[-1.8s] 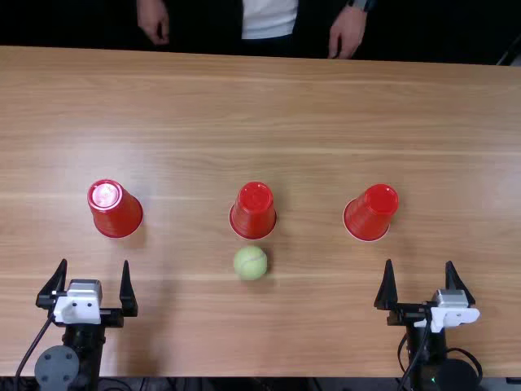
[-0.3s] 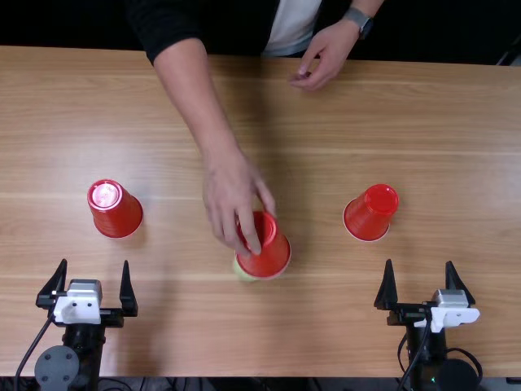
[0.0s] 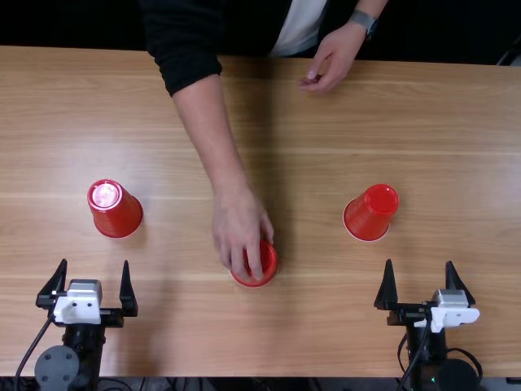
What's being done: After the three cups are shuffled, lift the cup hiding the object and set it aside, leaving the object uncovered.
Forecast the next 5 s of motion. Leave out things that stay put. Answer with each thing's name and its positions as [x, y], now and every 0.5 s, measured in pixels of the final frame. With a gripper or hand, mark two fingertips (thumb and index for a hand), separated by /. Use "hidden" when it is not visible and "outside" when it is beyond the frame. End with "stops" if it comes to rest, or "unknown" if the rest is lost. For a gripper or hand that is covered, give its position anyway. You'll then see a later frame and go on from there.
red plastic cup: [252, 259] [249, 221] [246, 222] [240, 206] [165, 180] [123, 204] [149, 192] [174, 181] [200, 179] [229, 203] [253, 224]
red plastic cup: [115, 209] [115, 209] [115, 209] [129, 231] [215, 255] [244, 218] [224, 226] [203, 233] [180, 234] [147, 217] [120, 202]
hand on the left: [271, 242]/[258, 278] [257, 192]/[246, 225] [148, 147]/[126, 178] [131, 196]/[127, 214] [211, 219]/[217, 238] [241, 186]/[250, 199] [224, 170]/[232, 183] [207, 154]/[213, 167] [202, 142]/[207, 155] [228, 138]/[237, 157] [234, 106]/[243, 128]
hand on the right: [311, 77]/[300, 84] [303, 79]/[292, 86] [283, 110]/[282, 137] [251, 169]/[243, 182] [176, 142]/[172, 154] [125, 167]/[110, 182] [151, 175]/[138, 198] [177, 183]/[166, 215] [188, 178]/[179, 217] [158, 140]/[149, 182] [164, 88]/[154, 124]

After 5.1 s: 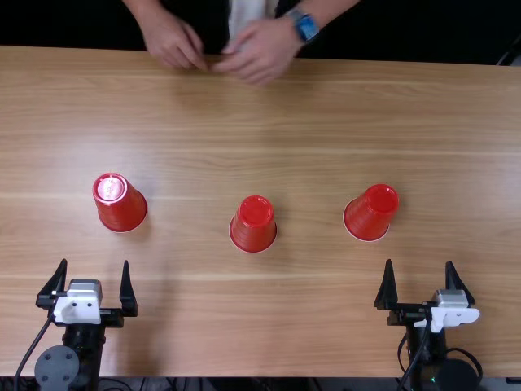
hand on the left: [201, 51]/[206, 68] [144, 6]/[138, 9] [169, 4]/[164, 6] [175, 8]/[170, 10] outside outside [176, 7]/[169, 8] [177, 10]/[170, 12] stops
hand on the right: [225, 51]/[213, 68] outside outside outside outside outside [352, 31]/[350, 36] [354, 30]/[351, 34] [357, 30]/[352, 34] [359, 33]/[355, 38] [356, 34]/[352, 39]
robot's left gripper: [69, 259]/[127, 261] [69, 259]/[127, 261] [69, 259]/[127, 261] [42, 253]/[110, 255] [26, 240]/[100, 243] [30, 251]/[101, 253] [38, 265]/[106, 262] stops
robot's right gripper: [390, 259]/[447, 260] [390, 259]/[447, 260] [390, 259]/[448, 260] [425, 250]/[497, 252] [430, 226]/[504, 224] [419, 233]/[487, 228] [390, 248]/[452, 242] [349, 233]/[407, 216] [279, 219]/[329, 191] [243, 224]/[288, 193] [233, 218]/[276, 189]

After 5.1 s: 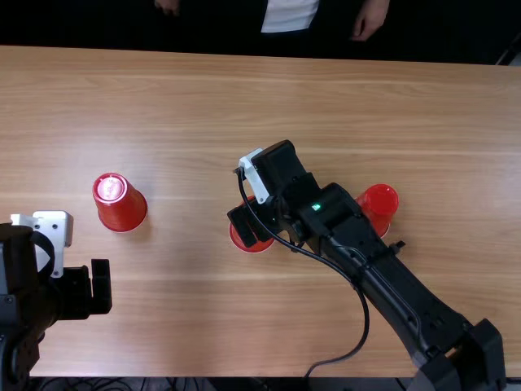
tennis ball: hidden hidden hidden hidden [249, 209] [242, 191] [243, 183] stops
red plastic cup: [253, 224] [254, 224] [254, 223] [257, 217] [267, 189] [295, 201] [300, 240] [295, 257] [294, 263] stops
hand on the left: [177, 12]/[169, 14] [177, 12]/[170, 14] [177, 13]/[170, 14] [177, 13]/[170, 15] [177, 14]/[170, 15] [177, 15]/[170, 16] [177, 15]/[170, 17] [177, 15]/[170, 17] [180, 16]/[173, 18] [187, 18]/[180, 20] [194, 21]/[187, 22]
hand on the right: [356, 34]/[352, 39] [356, 34]/[352, 39] [356, 33]/[352, 38] [357, 33]/[352, 38] [357, 35]/[353, 40] [356, 35]/[352, 40] [355, 35]/[351, 40] [355, 36]/[350, 41] [358, 38]/[353, 42] [367, 42]/[362, 47] [375, 46]/[370, 51]
robot's right gripper: [233, 219]/[275, 191] [229, 220]/[269, 193] [231, 224]/[268, 199] [238, 220]/[261, 204] [246, 192]/[272, 176] [282, 201]/[311, 186] [290, 241]/[317, 227] [280, 257]/[305, 242] [275, 261]/[310, 240] [288, 221]/[335, 199] [362, 227]/[420, 215]

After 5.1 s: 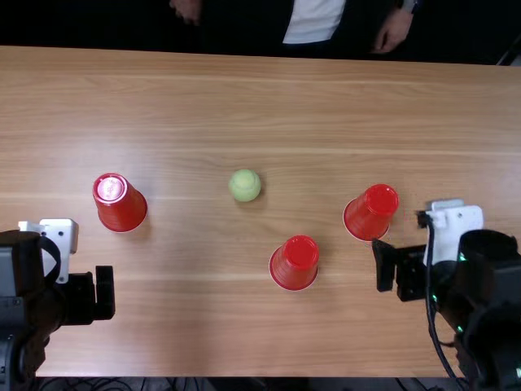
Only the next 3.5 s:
hand on the left: [196, 21]/[189, 22] [196, 18]/[188, 19] [189, 17]/[182, 18] [187, 19]/[180, 19] [187, 21]/[179, 22] [185, 22]/[178, 22] [193, 24]/[186, 24] [216, 21]/[208, 20]
hand on the right: [378, 47]/[372, 52] [373, 47]/[368, 52] [365, 45]/[361, 50] [364, 43]/[360, 47] [363, 41]/[359, 46] [361, 44]/[357, 49] [369, 46]/[365, 51] [393, 50]/[388, 55]
robot's left gripper: [43, 275]/[109, 273] [46, 290]/[111, 287] [53, 315]/[116, 314] [54, 303]/[116, 301] [54, 272]/[115, 271] [64, 263]/[122, 262] [68, 261]/[125, 261] [68, 261]/[125, 261]
robot's right gripper: [374, 240]/[434, 229] [388, 283]/[450, 276] [392, 313]/[453, 310] [408, 302]/[472, 305] [410, 265]/[475, 269] [394, 259]/[452, 262] [390, 260]/[447, 263] [390, 260]/[447, 263]

